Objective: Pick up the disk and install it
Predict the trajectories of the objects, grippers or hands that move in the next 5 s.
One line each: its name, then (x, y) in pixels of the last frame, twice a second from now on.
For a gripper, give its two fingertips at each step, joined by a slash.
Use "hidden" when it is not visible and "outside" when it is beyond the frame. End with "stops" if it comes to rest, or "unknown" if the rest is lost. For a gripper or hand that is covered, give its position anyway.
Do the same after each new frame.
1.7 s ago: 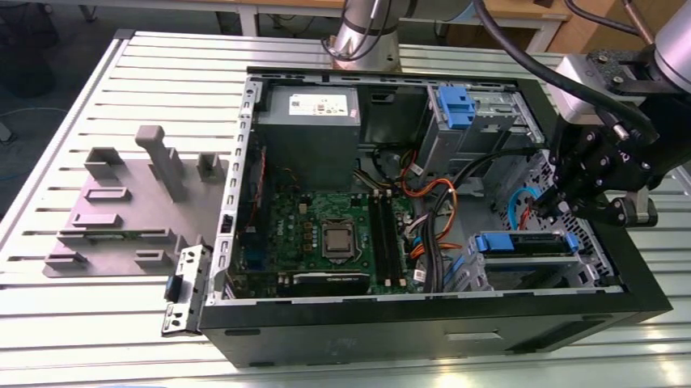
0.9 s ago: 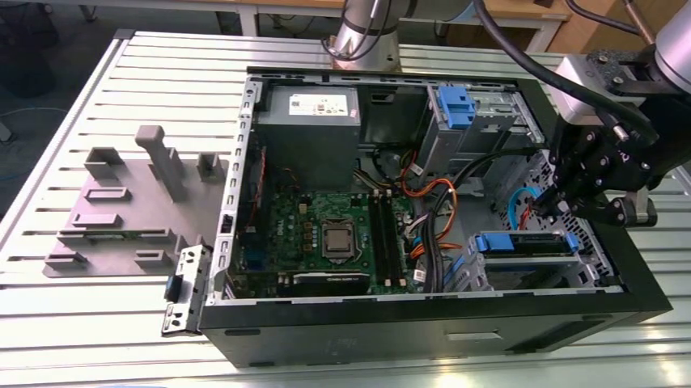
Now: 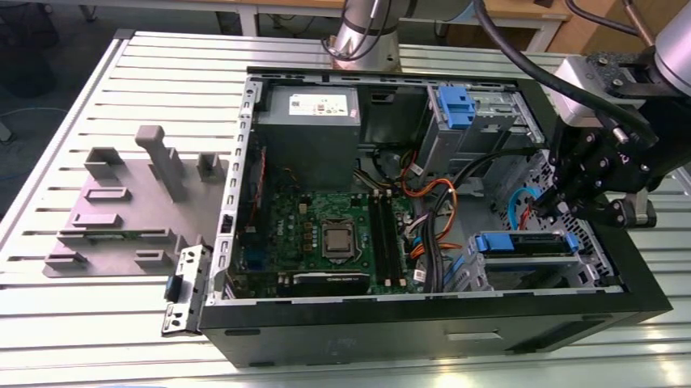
black robot gripper: (533, 209)/(539, 217) (534, 212)/(539, 219) (535, 215)/(539, 223) (535, 219)/(540, 227) (535, 221)/(539, 230) (532, 223)/(536, 231) stops

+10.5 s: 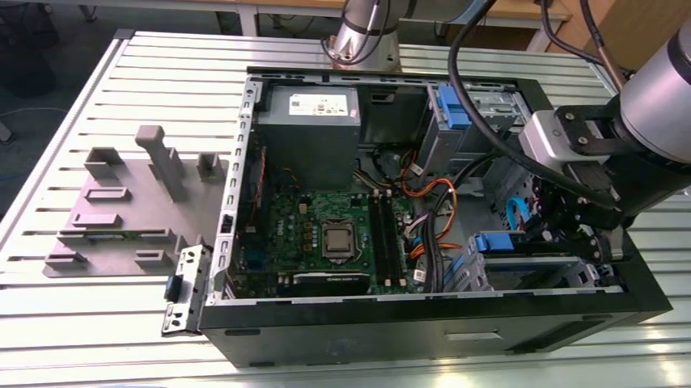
black robot gripper: (523, 228)/(527, 237) (523, 228)/(528, 237) (523, 227)/(528, 238) (523, 226)/(529, 238) (524, 225)/(530, 238) (526, 222)/(532, 237) (529, 219)/(536, 235) stops

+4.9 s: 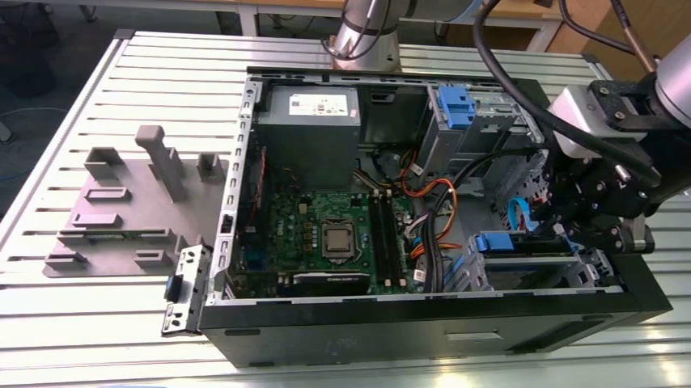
black robot gripper: (531, 217)/(539, 233) (533, 216)/(540, 232) (534, 214)/(542, 231) (536, 213)/(543, 231) (537, 213)/(545, 230) (539, 212)/(547, 230) (542, 211)/(550, 228) (545, 210)/(552, 226) (547, 208)/(555, 224) (549, 206)/(557, 221) (547, 201)/(555, 216)

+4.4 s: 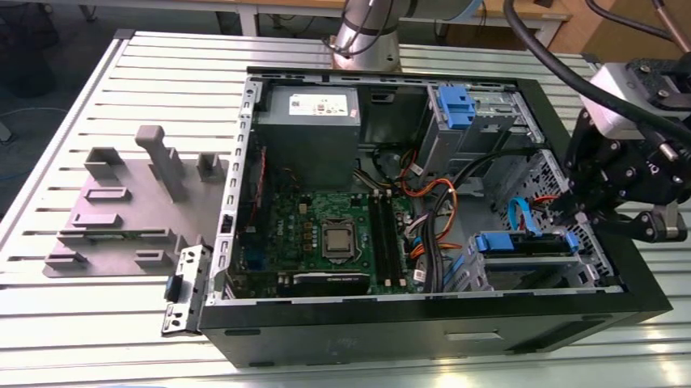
black robot gripper: (550, 207)/(557, 222) (548, 202)/(555, 217) (546, 197)/(553, 212) (544, 193)/(551, 208) (543, 192)/(551, 207) (547, 192)/(554, 207) (551, 192)/(558, 207) stops

